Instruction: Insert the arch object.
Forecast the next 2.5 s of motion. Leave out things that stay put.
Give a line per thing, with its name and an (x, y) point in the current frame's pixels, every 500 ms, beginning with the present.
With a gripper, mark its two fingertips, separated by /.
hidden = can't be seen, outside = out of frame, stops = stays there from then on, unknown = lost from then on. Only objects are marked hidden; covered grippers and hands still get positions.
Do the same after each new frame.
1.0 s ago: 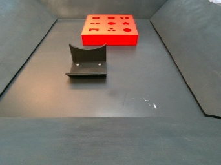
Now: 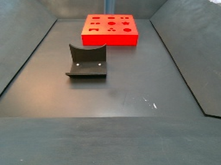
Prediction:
blue arch peg: (109, 1) (103, 8) (98, 11) (97, 13) (95, 15) (94, 17)
robot gripper: outside (97, 3)/(109, 3) (92, 7)/(104, 7) (90, 10)/(103, 10) (89, 12)/(102, 12) (88, 14)/(100, 14)

